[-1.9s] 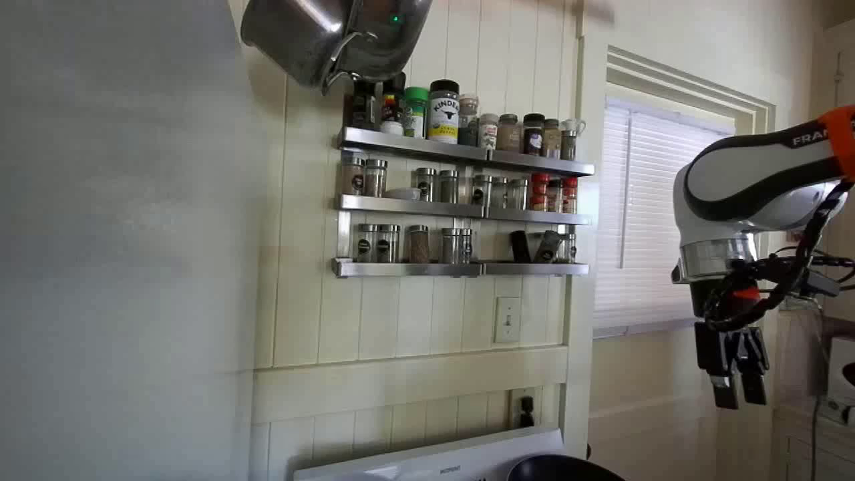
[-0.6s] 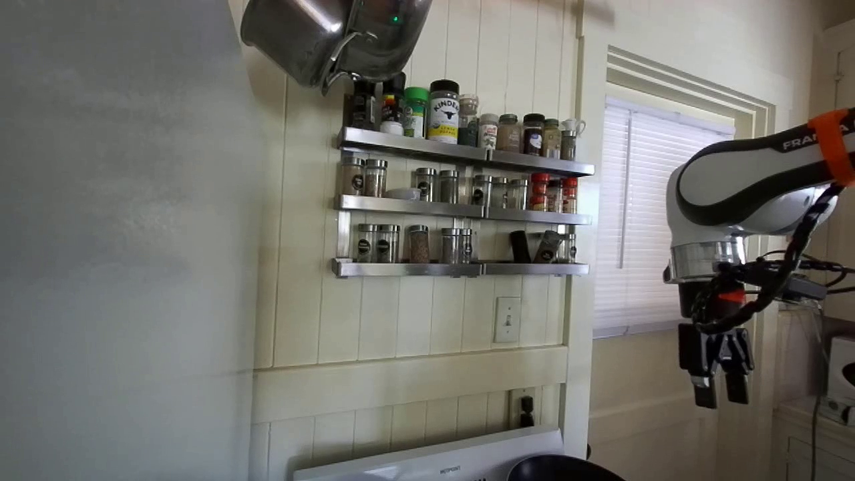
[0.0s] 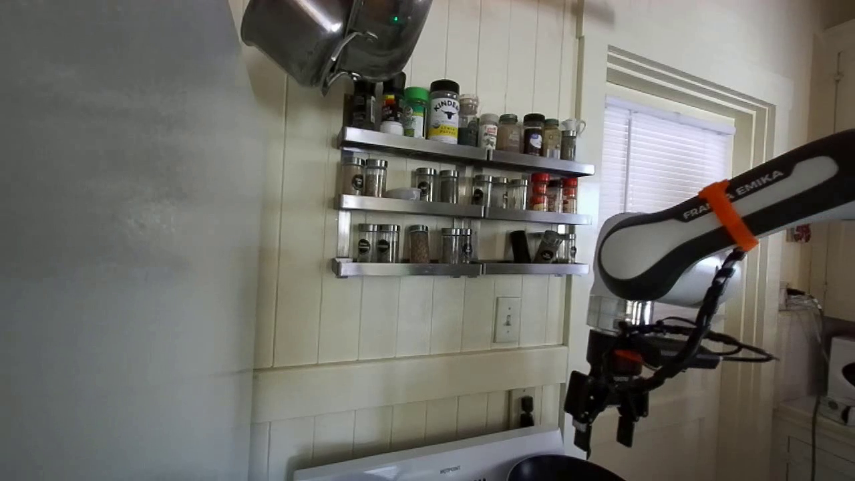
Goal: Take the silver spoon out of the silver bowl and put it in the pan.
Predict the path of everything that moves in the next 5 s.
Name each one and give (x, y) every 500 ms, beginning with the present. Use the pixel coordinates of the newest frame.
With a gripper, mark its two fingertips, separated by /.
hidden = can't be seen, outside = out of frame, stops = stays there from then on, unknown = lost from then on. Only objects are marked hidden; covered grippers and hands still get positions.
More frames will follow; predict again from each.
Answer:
gripper: (624, 444)/(585, 448) (601, 455)/(561, 461) (564, 449)/(519, 443) outside outside outside/(403, 480) outside/(401, 470) outside/(416, 476) outside/(429, 476) outside outside

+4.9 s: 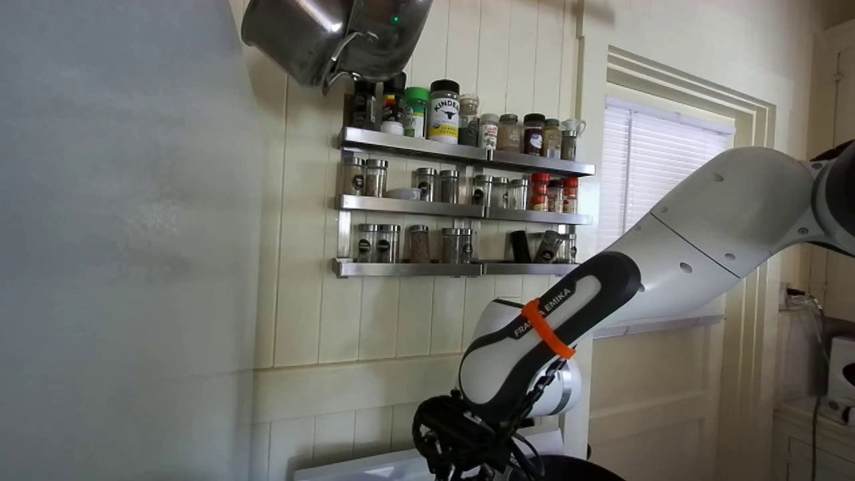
silver spoon: hidden (421, 478) (431, 463) (466, 440) (489, 433) (516, 422) (576, 431) (610, 449) (612, 456) (609, 475) (588, 478)
gripper: outside (436, 471)/(433, 469) (453, 430)/(450, 429) (504, 404)/(502, 402) (541, 399)/(539, 397) (557, 395)/(555, 393) (617, 403)/(614, 401) (656, 424)/(653, 422) (655, 428)/(652, 426) (650, 454)/(647, 452) (619, 465)/(617, 463)

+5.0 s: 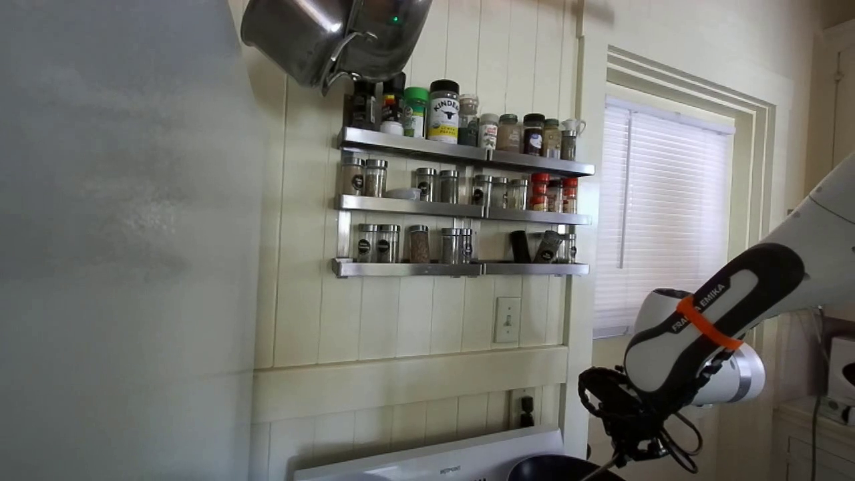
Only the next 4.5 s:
gripper: (619, 465)/(617, 463) (608, 464)/(606, 462) (613, 464)/(611, 462) (615, 465)/(612, 463) (614, 471)/(611, 469) outside/(617, 479) outside/(607, 474) (631, 474)/(589, 441) (616, 469)/(568, 441) (628, 463)/(576, 437)

